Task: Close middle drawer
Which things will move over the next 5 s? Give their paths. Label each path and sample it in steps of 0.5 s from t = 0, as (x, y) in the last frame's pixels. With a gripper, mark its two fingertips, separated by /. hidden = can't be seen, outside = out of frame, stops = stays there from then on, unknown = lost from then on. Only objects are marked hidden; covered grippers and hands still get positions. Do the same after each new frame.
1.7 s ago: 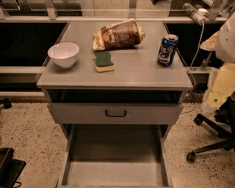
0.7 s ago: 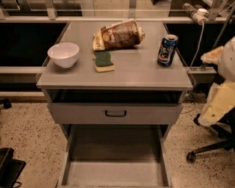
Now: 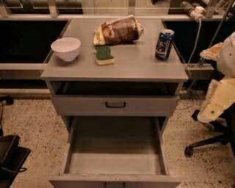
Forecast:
robot gripper: (200, 55)/(202, 119) (183, 88)/(180, 141) (160, 123)/(153, 161) (153, 132)/(145, 164) (148, 137)/(141, 163) (145, 141)/(139, 159) (144, 148)/(140, 161) (145, 156)/(143, 165) (146, 165)/(145, 169) (142, 169)/(141, 172) (137, 172)/(137, 176)

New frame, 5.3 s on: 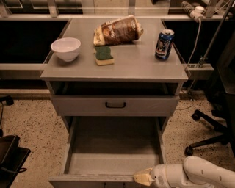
grey drawer with black handle: (115, 150) (115, 150) (115, 150) (115, 149) (115, 145) (115, 142) (115, 139) (115, 136) (115, 135) (115, 132) (115, 128)
robot gripper: (134, 175)/(134, 178) (135, 175)/(135, 178) (133, 177)/(132, 180) (130, 177)/(130, 181) (130, 174)/(130, 177) (129, 171)/(128, 174) (130, 168)/(129, 171) (132, 164)/(132, 167) (131, 161)/(131, 164) (129, 157)/(129, 160) (128, 152)/(128, 155)

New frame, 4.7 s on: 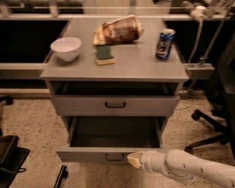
grey drawer with black handle: (115, 130) (116, 127) (116, 121) (116, 116) (116, 116) (116, 116) (116, 116) (116, 115) (116, 114) stops
robot gripper: (128, 156)/(128, 159) (128, 150)/(128, 153) (128, 142)/(128, 144) (128, 132)/(128, 134) (129, 128)/(129, 131) (130, 129)/(130, 131) (130, 131)/(130, 133) (129, 131)/(129, 133) (127, 130)/(127, 132) (127, 129)/(126, 132) (134, 129)/(133, 131)

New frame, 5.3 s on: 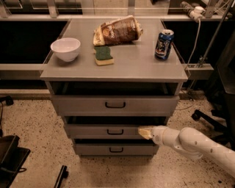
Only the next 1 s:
robot gripper: (139, 128)/(139, 131) (149, 133)/(148, 136) (147, 135)/(146, 138)

